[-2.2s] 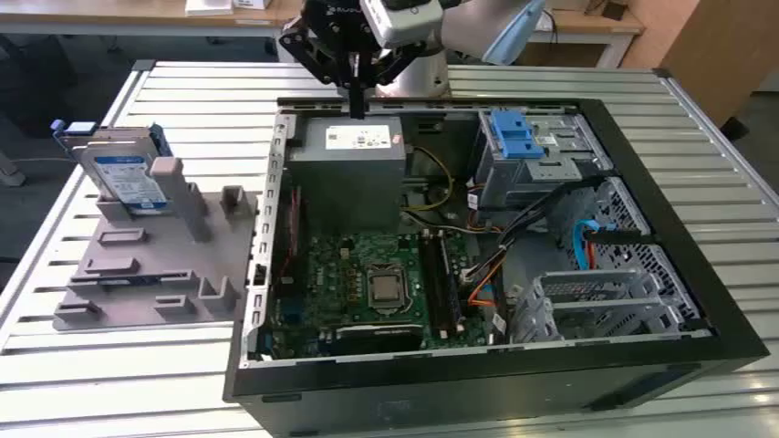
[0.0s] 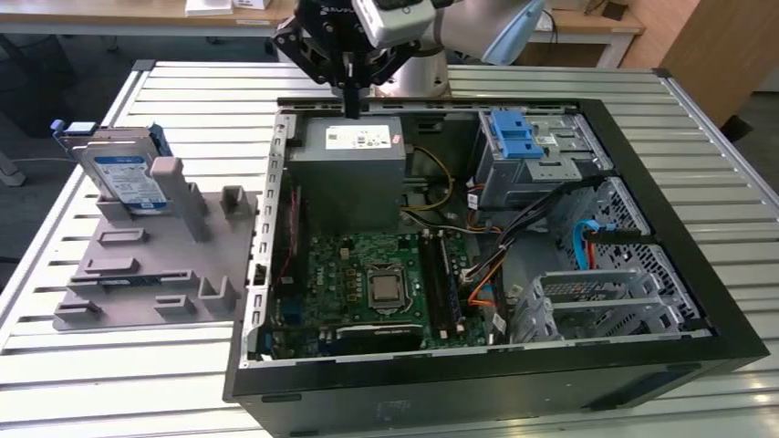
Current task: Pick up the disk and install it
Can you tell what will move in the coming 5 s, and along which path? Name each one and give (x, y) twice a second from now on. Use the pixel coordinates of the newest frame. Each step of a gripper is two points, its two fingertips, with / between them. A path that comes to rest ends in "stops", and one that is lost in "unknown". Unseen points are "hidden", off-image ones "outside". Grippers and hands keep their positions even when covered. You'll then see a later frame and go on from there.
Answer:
gripper: (356, 115)/(355, 115) (352, 115)/(352, 115) (346, 113)/(346, 113) (343, 113)/(342, 113) (339, 112)/(339, 112) (336, 112)/(335, 111) (332, 111)/(332, 111) (328, 110)/(328, 110) (323, 108)/(322, 108) (316, 105)/(315, 105) (307, 103)/(307, 103)

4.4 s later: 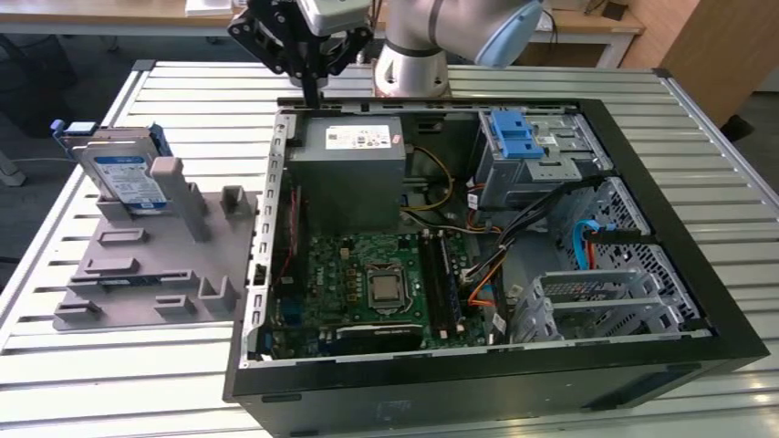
gripper: (317, 106)/(317, 106) (309, 103)/(309, 103) (301, 101)/(300, 101) (294, 99)/(293, 99) (288, 97)/(287, 97) (281, 95)/(281, 95) (278, 94)/(277, 94) (276, 93)/(275, 93) (269, 93)/(268, 93) (261, 94)/(260, 94) (254, 95)/(253, 95)

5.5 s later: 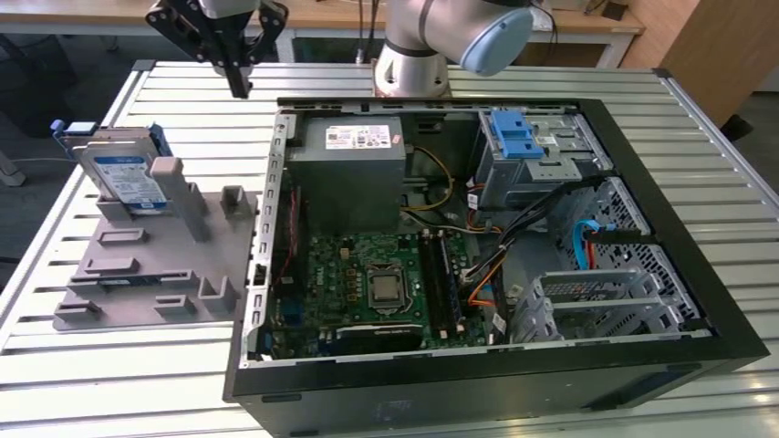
gripper: (245, 96)/(245, 96) (237, 97)/(236, 97) (227, 97)/(226, 97) (217, 98)/(217, 98) (208, 99)/(208, 99) (199, 99)/(199, 99) (190, 100)/(190, 100) (181, 101)/(181, 101) (173, 101)/(172, 101) (165, 102)/(165, 102) (159, 102)/(158, 102)

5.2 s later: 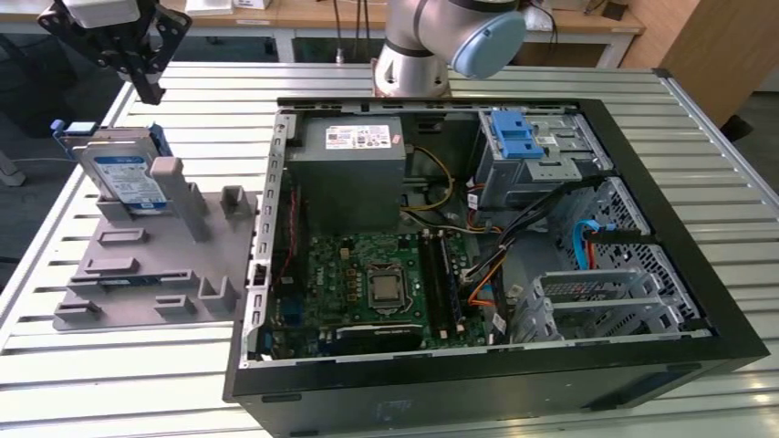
gripper: (157, 102)/(157, 102) (157, 102)/(156, 102) (148, 103)/(148, 103) (136, 103)/(135, 103) (119, 104)/(118, 104) (101, 105)/(100, 105) (93, 105)/(93, 105) (93, 105)/(93, 105) (93, 105)/(92, 105) (91, 105)/(90, 105) (81, 105)/(80, 105)

